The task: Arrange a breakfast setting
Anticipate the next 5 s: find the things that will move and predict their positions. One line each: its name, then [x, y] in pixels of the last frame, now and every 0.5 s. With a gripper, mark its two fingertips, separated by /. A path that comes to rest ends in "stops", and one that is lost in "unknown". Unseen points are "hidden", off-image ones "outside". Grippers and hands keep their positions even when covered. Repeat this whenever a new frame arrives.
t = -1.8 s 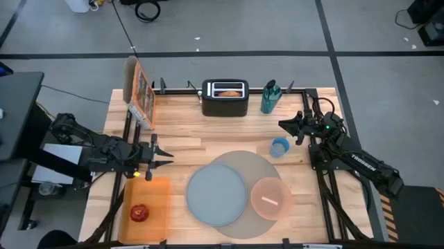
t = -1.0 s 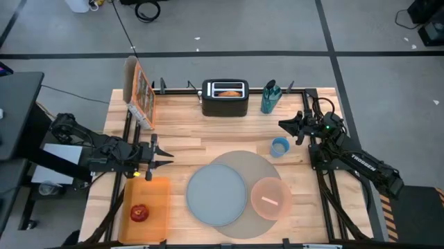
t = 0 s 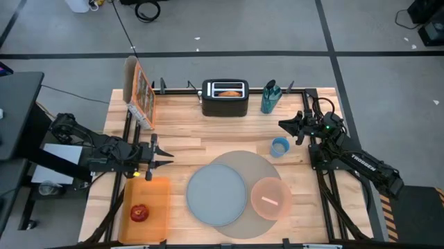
robot's left gripper: [174, 157]/[173, 161] [174, 156]/[173, 161] [173, 153]/[172, 158] [166, 138]/[167, 142] [148, 136]/[151, 138] [143, 141]/[148, 143] [136, 126]/[147, 128] [132, 120]/[144, 122] [132, 114]/[145, 115] [137, 109]/[149, 110] [142, 108]/[152, 109]
robot's right gripper: [278, 123]/[279, 121] [280, 117]/[280, 115] [284, 111]/[284, 109] [287, 110]/[287, 108] [309, 103]/[309, 100] [302, 107]/[303, 104] [297, 111]/[297, 107] [296, 114]/[296, 111] [295, 118]/[295, 114] [292, 120]/[291, 116] [288, 120]/[288, 116]

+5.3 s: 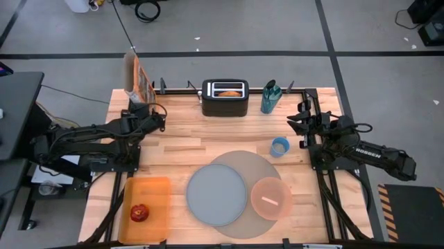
orange cereal box: [140, 88] [140, 88] [139, 88] [138, 88] [137, 89] [139, 89] [144, 88] [153, 95] [168, 113] [184, 126] [199, 130]
robot's left gripper: [142, 107]/[153, 109] [141, 106]/[151, 108] [147, 113]/[152, 114] [146, 115]/[156, 118] [148, 118]/[158, 120] [149, 118]/[157, 120] [150, 116]/[157, 119] [156, 125]/[162, 127] [164, 141]/[169, 145] [172, 151]/[175, 157] [175, 148]/[178, 155]

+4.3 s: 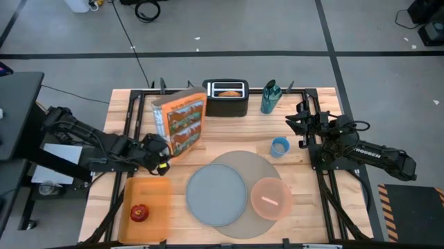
orange cereal box: [180, 124] [194, 129] [208, 133] [218, 138] [224, 148] [229, 158] [233, 167] [238, 175] stops
robot's left gripper: [170, 150]/[173, 156] [174, 150]/[176, 157] [177, 143]/[178, 151] [183, 146]/[182, 154] [185, 151]/[184, 158] [188, 162]/[185, 169] [192, 164]/[189, 172] [201, 167]/[198, 175] [200, 165]/[197, 172] stops
robot's right gripper: [286, 119]/[286, 116] [282, 120]/[281, 117] [276, 120]/[276, 117] [269, 123]/[269, 120] [268, 140]/[267, 136] [267, 136]/[267, 133] [271, 138]/[271, 135] [275, 153]/[276, 149] [276, 161]/[276, 157] [271, 170]/[271, 165] [266, 168]/[267, 159]

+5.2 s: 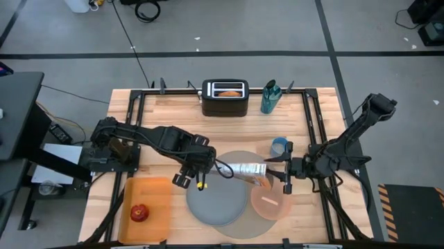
robot's left gripper: [201, 163]/[198, 170] [204, 166]/[201, 173] [206, 167]/[202, 174] [209, 163]/[205, 176] [208, 161]/[204, 173] [194, 155]/[192, 167] [190, 156]/[189, 167] [190, 160]/[187, 171] [188, 159]/[188, 172] [201, 161]/[199, 177] [203, 162]/[200, 174]
robot's right gripper: [263, 169]/[263, 160] [260, 171]/[260, 169] [260, 171]/[260, 171] [261, 171]/[261, 171] [261, 172]/[261, 172] stops

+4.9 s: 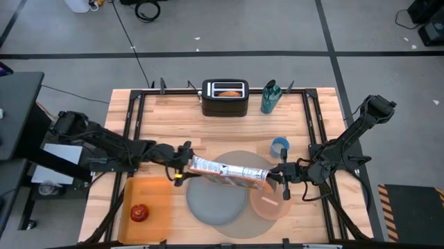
orange cereal box: [230, 173] [233, 175] [237, 177] [241, 178] [243, 178] [244, 171] [248, 173] [252, 177] stops
robot's left gripper: [203, 162]/[201, 175] [203, 160]/[200, 173] [203, 163]/[200, 173] [210, 162]/[207, 171] [210, 161]/[207, 170] [211, 156]/[208, 166] [214, 160]/[210, 169] [220, 159]/[216, 169] stops
robot's right gripper: [261, 175]/[261, 175] [261, 174]/[261, 174] [263, 181]/[263, 181] [269, 186]/[269, 180] [272, 187]/[271, 179] [274, 185]/[273, 176] [276, 186]/[275, 177] [277, 189]/[276, 180] [278, 185]/[278, 176] [279, 185]/[279, 176] [279, 189]/[279, 180]

